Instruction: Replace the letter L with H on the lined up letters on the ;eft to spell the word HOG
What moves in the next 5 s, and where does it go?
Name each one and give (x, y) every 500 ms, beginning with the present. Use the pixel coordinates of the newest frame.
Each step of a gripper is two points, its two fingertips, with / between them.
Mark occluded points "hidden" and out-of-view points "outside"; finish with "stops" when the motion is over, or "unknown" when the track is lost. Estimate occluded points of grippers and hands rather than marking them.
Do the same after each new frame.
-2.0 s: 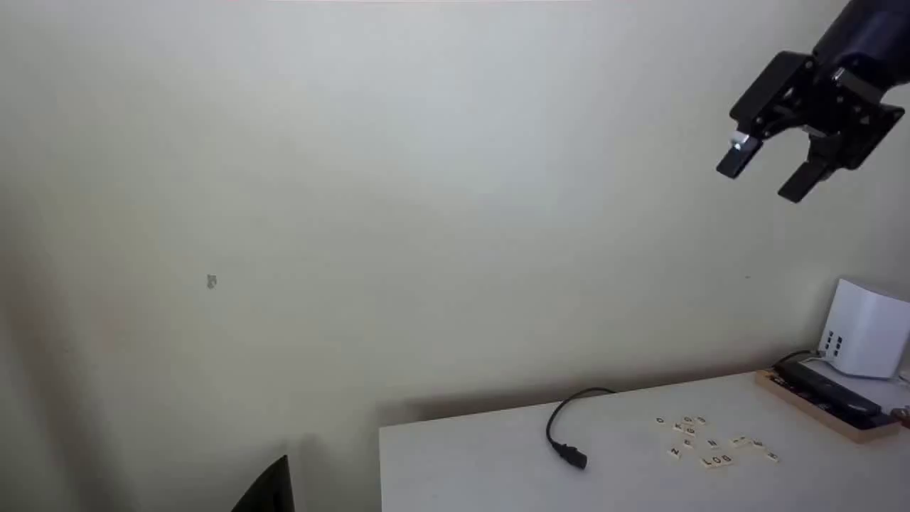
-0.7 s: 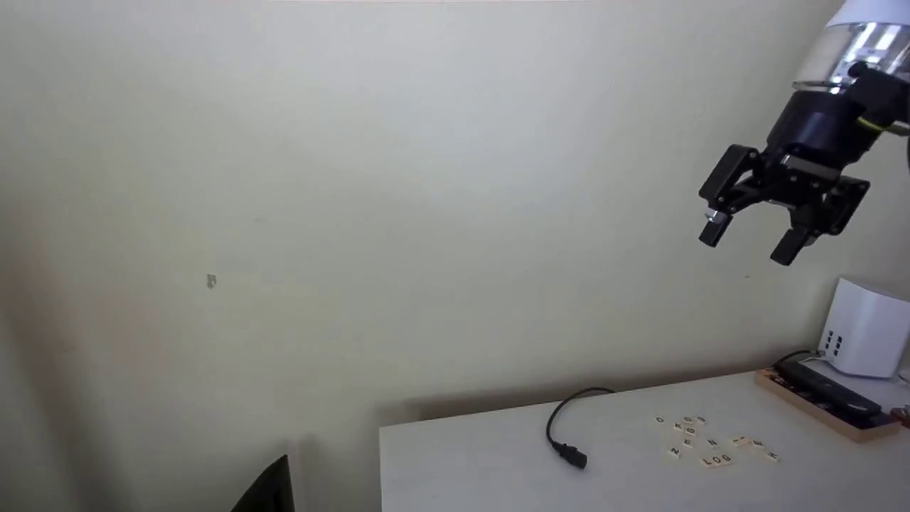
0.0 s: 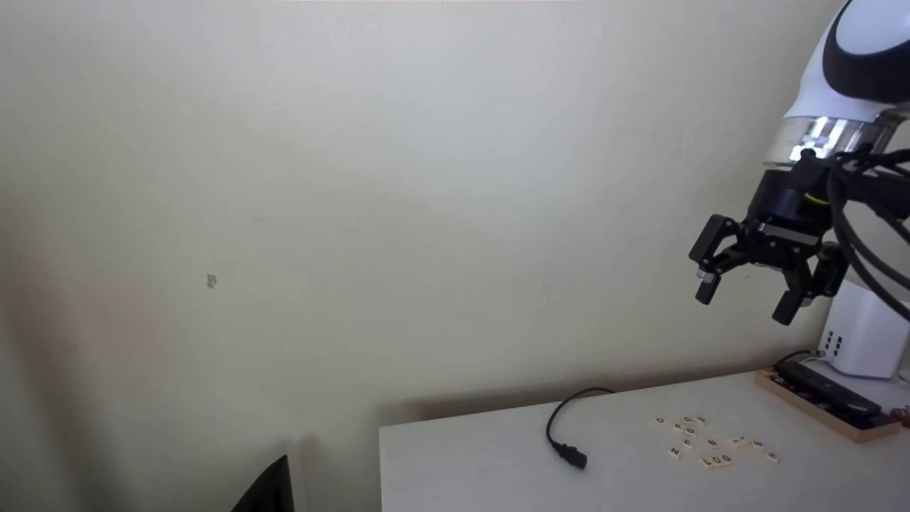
gripper: (776, 320)/(704, 302) (769, 341)/(701, 321) (769, 349)/(701, 330) (768, 349)/(701, 330) (769, 350)/(701, 331) (774, 360)/(705, 341) (786, 381)/(714, 363) (779, 393)/(714, 378) (772, 412)/(710, 398) (771, 417)/(709, 405) (750, 434)/(694, 426)

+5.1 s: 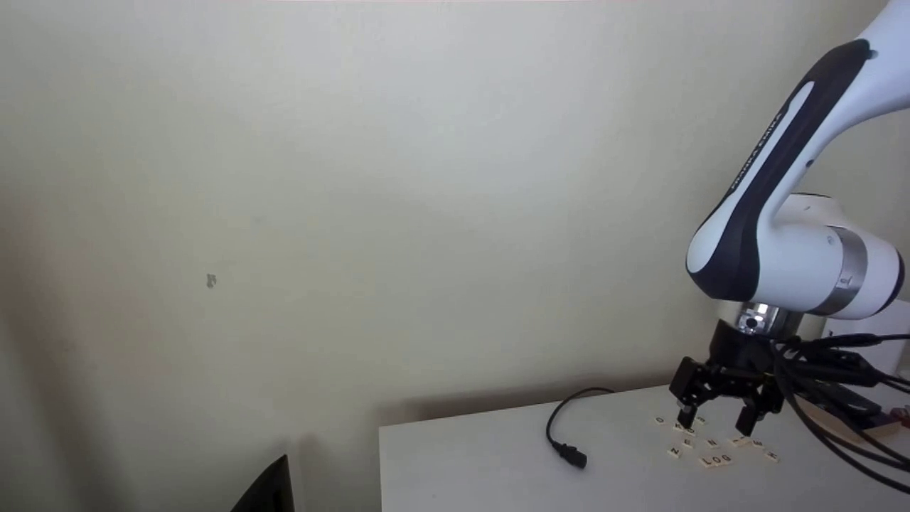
letter tile L: (707, 462) (707, 462) (707, 462) (707, 462) (707, 462) (707, 462) (707, 462) (705, 462) (698, 461) (687, 459) (681, 458)
gripper: (740, 433)/(685, 426) (719, 445)/(668, 440) (705, 463)/(678, 461) (698, 459)/(698, 459) (707, 457)/(707, 457) (710, 460)/(710, 460) (711, 463)/(710, 463) (707, 467)/(706, 467) (700, 464)/(700, 464) (687, 461)/(687, 461) (681, 460)/(681, 460)

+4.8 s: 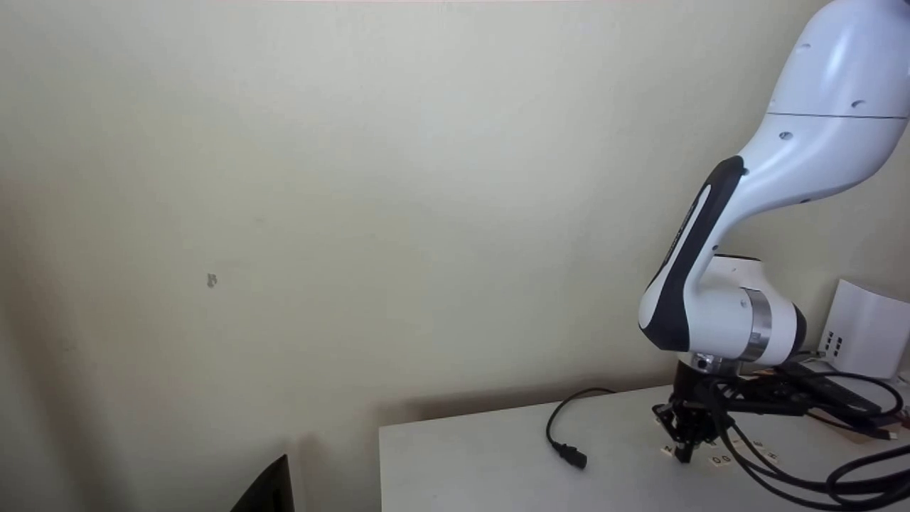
letter tile H: (772, 457) (772, 457) (772, 457) (772, 457) (772, 457) (772, 457) (772, 457) (772, 457) (771, 459) (767, 466) (761, 476)
gripper: (682, 460)/(682, 460) (679, 455)/(678, 455) (689, 434)/(689, 434) (734, 435)/(733, 435) (780, 445)/(779, 445) (783, 451)/(783, 451) (778, 450)/(777, 450) (775, 456)/(775, 456) (774, 459)/(773, 459) (772, 468)/(772, 468) (769, 478)/(768, 477)

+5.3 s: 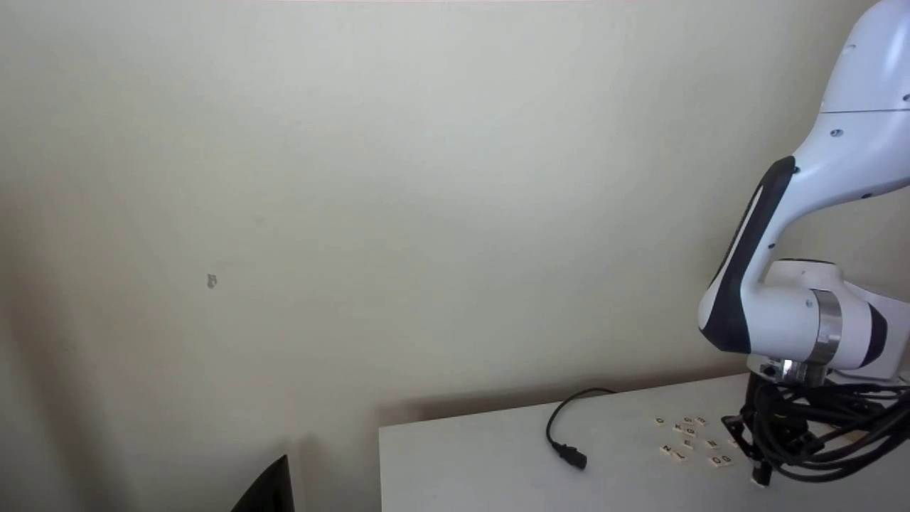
letter tile H: (758, 482) (738, 487) (722, 487) (714, 482) (711, 474) (708, 468) stops
gripper: (761, 482)/(761, 482) (741, 486)/(740, 486) (724, 488)/(723, 488) (716, 482)/(716, 482) (713, 474)/(713, 473) (711, 468)/(710, 468) (708, 465)/(707, 465) (708, 465)/(707, 465) (708, 465)/(708, 465) (710, 464)/(709, 464) (710, 458)/(709, 457)

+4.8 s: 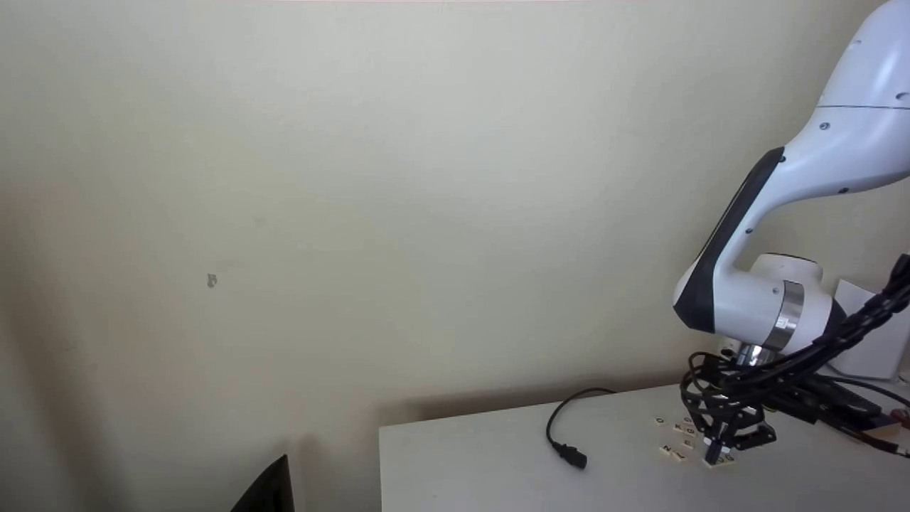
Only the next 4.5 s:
gripper: (712, 461)/(711, 461) (710, 456)/(710, 455) (719, 449)/(718, 448) (739, 449)/(712, 439) (764, 445)/(707, 429) (769, 440)/(714, 435) (771, 432)/(720, 434) (772, 429)/(722, 432) (773, 423)/(723, 427) (775, 416)/(724, 419)

